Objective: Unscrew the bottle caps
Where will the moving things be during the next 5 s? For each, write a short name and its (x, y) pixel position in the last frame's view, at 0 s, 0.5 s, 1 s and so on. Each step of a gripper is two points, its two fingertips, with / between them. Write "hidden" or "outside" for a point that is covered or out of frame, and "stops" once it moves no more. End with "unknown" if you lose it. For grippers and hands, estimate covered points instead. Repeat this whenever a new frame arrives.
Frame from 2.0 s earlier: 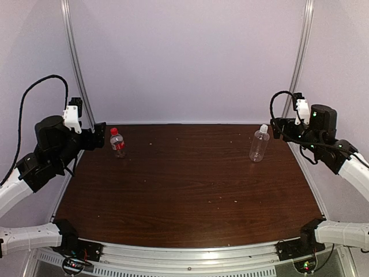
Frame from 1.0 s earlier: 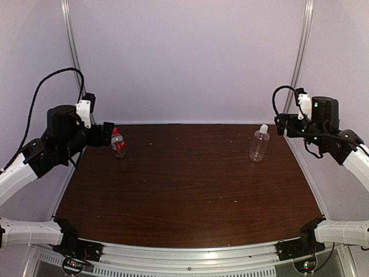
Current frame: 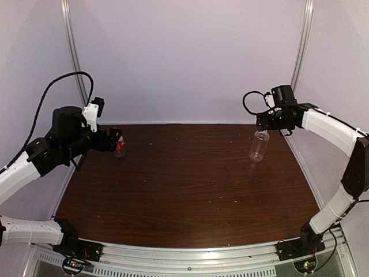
clear plastic bottle: (259, 145) (259, 145) (258, 145) (245, 143) (209, 154) (188, 155) (183, 155) (181, 155) (179, 154) (177, 153) (175, 155)
white bottle cap: (264, 129) hidden hidden (250, 124) (218, 131) (200, 128) (195, 128) (193, 127) (188, 124) (183, 121) (180, 122)
robot's left gripper: (99, 127)/(121, 132) (99, 127)/(122, 132) (99, 127)/(122, 132) (105, 127)/(126, 134) (134, 138)/(150, 150) (169, 155)/(181, 172) (178, 152)/(188, 166) (181, 154)/(188, 163) (178, 153)/(185, 160) (178, 150)/(185, 157) (177, 155)/(182, 162)
robot's right gripper: (258, 124)/(274, 122) (258, 127)/(269, 127) (260, 128)/(266, 128) (251, 125)/(256, 125) (209, 134)/(214, 132) (192, 129)/(196, 128) (187, 128)/(190, 128) (185, 126)/(189, 126) (178, 125)/(187, 124) (176, 119)/(181, 119) (174, 125)/(178, 124)

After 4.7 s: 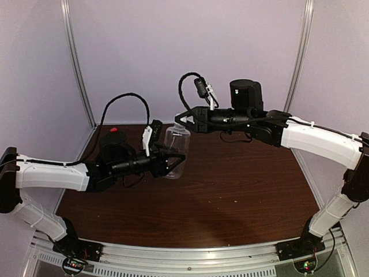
clear plastic bottle: (176, 152) (174, 157) (172, 161) (172, 155) (172, 150) (172, 150) (173, 156) stops
robot's left gripper: (178, 151)/(184, 157) (178, 156)/(182, 164) (181, 164)/(179, 174) (178, 153)/(180, 161) (175, 149)/(180, 156) (175, 150)/(180, 156) (177, 153)/(180, 162) (179, 161)/(179, 171) (178, 154)/(181, 162) (176, 151)/(181, 158) (176, 152)/(181, 158)
robot's right gripper: (176, 120)/(180, 120) (173, 126)/(176, 124) (176, 134)/(174, 129) (176, 119)/(182, 115) (169, 117)/(180, 116) (171, 120)/(176, 119) (173, 124)/(174, 121) (177, 132)/(175, 127) (178, 111)/(187, 105) (171, 118)/(183, 117) (173, 119)/(179, 118)

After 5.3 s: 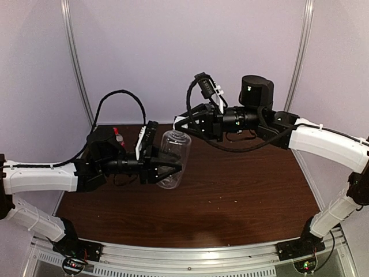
clear plastic bottle: (174, 158) (171, 164) (171, 159) (172, 155) (173, 155) (172, 159) (171, 162) (173, 156) (174, 152) (173, 155) (173, 166)
white bottle cap: (180, 123) (177, 129) (178, 125) (180, 122) (180, 122) (180, 124) (179, 126) (179, 121) (182, 118) (182, 120) (182, 131)
robot's left gripper: (180, 158)/(181, 167) (179, 165)/(177, 175) (178, 156)/(180, 165) (176, 154)/(180, 162) (176, 154)/(180, 162) (180, 168)/(179, 178) (179, 161)/(178, 171) (177, 154)/(180, 163) (178, 153)/(181, 160) (178, 153)/(181, 160) (181, 167)/(179, 177)
robot's right gripper: (176, 126)/(176, 122) (181, 136)/(177, 126) (179, 116)/(186, 107) (170, 119)/(181, 117) (172, 121)/(176, 119) (179, 138)/(176, 131) (182, 139)/(178, 126) (181, 117)/(188, 109) (172, 117)/(183, 115) (174, 119)/(178, 117) (180, 135)/(177, 128)

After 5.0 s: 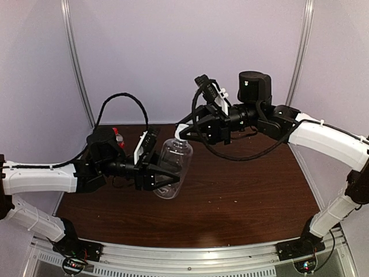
clear plastic bottle: (173, 167) (172, 161) (173, 155) (174, 152) (173, 152) (174, 153) (174, 157) (173, 160) (173, 160) (170, 158) (160, 150)
white bottle cap: (182, 132) (180, 125) (179, 120) (180, 117) (180, 118) (181, 119) (181, 120) (181, 122) (182, 120) (188, 116) (206, 117)
robot's left gripper: (181, 168)/(179, 177) (180, 161)/(179, 171) (179, 155)/(180, 163) (177, 151)/(181, 159) (177, 152)/(180, 159) (177, 152)/(181, 160) (180, 156)/(180, 166) (181, 161)/(179, 171) (182, 162)/(179, 172) (181, 165)/(177, 175) (171, 152)/(172, 162)
robot's right gripper: (181, 135)/(177, 129) (181, 133)/(178, 123) (183, 121)/(186, 110) (167, 114)/(182, 111) (170, 117)/(179, 116) (172, 118)/(178, 116) (173, 123)/(175, 118) (176, 126)/(173, 120) (178, 125)/(174, 119) (184, 112)/(179, 107) (194, 104)/(196, 100)

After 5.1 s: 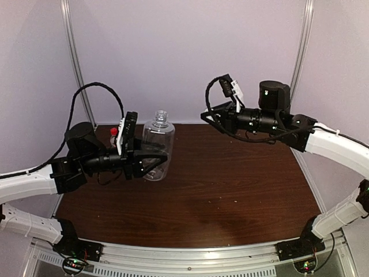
clear plastic bottle: (157, 147) (152, 149) (151, 149) (150, 149) (150, 150) (151, 151) (157, 156) (160, 158) (165, 161) (166, 162) (168, 162)
white bottle cap: (210, 117) (221, 160) hidden hidden hidden hidden (228, 179) stops
robot's left gripper: (164, 147)/(166, 156) (155, 148)/(160, 157) (154, 148)/(159, 156) (154, 148)/(159, 156) (154, 150)/(159, 158) (153, 150)/(159, 158) (161, 156)/(165, 164) (166, 159)/(168, 169) (171, 163)/(172, 173) (171, 162)/(173, 172) (170, 159)/(173, 172)
robot's right gripper: (202, 117)/(206, 113) (217, 160)/(223, 158) (221, 168)/(226, 166) (222, 174)/(227, 173) (222, 178)/(230, 175) (219, 173)/(237, 168) (204, 139)/(216, 130) (173, 127)/(182, 119) (166, 137)/(172, 129) (168, 138)/(170, 134) (168, 137)/(171, 133)

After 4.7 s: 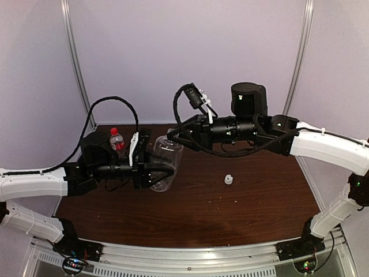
clear plastic bottle: (166, 162) (169, 162) (201, 141) (212, 153) (211, 160) stops
robot's left gripper: (171, 161)/(173, 171) (166, 152)/(173, 172) (146, 144)/(158, 161) (115, 137)/(135, 146) (101, 135)/(125, 140) (103, 132)/(126, 137) (107, 132)/(128, 136) (102, 131)/(122, 132) (109, 128)/(125, 129) (111, 132)/(120, 133) (113, 133)/(119, 134)
robot's right gripper: (167, 138)/(170, 134) (172, 136)/(175, 133) (206, 117)/(211, 115) (213, 138)/(219, 136) (208, 144)/(213, 141) (209, 146)/(214, 143) (206, 148)/(216, 143) (205, 143)/(222, 134) (206, 140)/(224, 130) (206, 142)/(224, 132) (203, 142)/(221, 131)

